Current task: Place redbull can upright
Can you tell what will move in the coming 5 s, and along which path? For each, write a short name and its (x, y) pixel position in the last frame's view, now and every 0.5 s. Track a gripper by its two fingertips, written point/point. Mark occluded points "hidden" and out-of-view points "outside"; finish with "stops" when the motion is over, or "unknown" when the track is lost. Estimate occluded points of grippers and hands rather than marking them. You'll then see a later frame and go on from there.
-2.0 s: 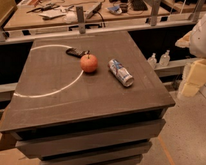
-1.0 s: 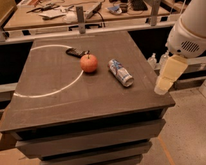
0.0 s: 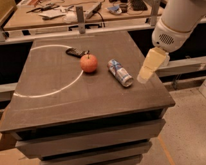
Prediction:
silver and blue Red Bull can: (121, 73) (121, 73) (121, 73) (121, 73) (121, 73) (121, 73) (121, 73) (121, 73) (123, 72) (122, 67) (120, 59)
robot gripper: (142, 81)/(158, 44) (125, 75)/(151, 47) (112, 73)/(146, 50) (104, 72)/(138, 52) (100, 69)/(133, 53) (99, 68)/(131, 54) (103, 69)/(134, 55) (109, 70)/(125, 62) (110, 67)/(122, 60) (108, 61)/(120, 54) (106, 50)/(118, 43)

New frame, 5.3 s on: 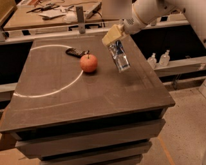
silver and blue Red Bull can: (118, 54) (122, 52) (126, 50) (127, 51) (128, 52) (127, 52) (126, 55) (128, 63) (129, 70) (128, 75) (131, 78)
robot gripper: (105, 43)/(116, 36) (111, 39)/(119, 32) (117, 35)/(123, 28) (119, 36)/(125, 29) (121, 37)/(127, 31) (120, 38)/(127, 31) (118, 42)/(125, 33) (120, 50)/(127, 40) (120, 57)/(127, 48) (120, 62)/(127, 53) (123, 64)/(131, 56)

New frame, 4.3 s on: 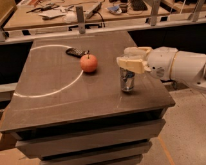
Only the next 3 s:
silver and blue Red Bull can: (127, 73) (130, 77) (132, 78) (133, 79) stops
robot gripper: (119, 61)/(126, 52) (122, 64)/(130, 55) (125, 67)/(139, 54) (128, 71)/(152, 51) (132, 75)/(165, 47) (141, 69)/(176, 39) (150, 63)/(188, 31)

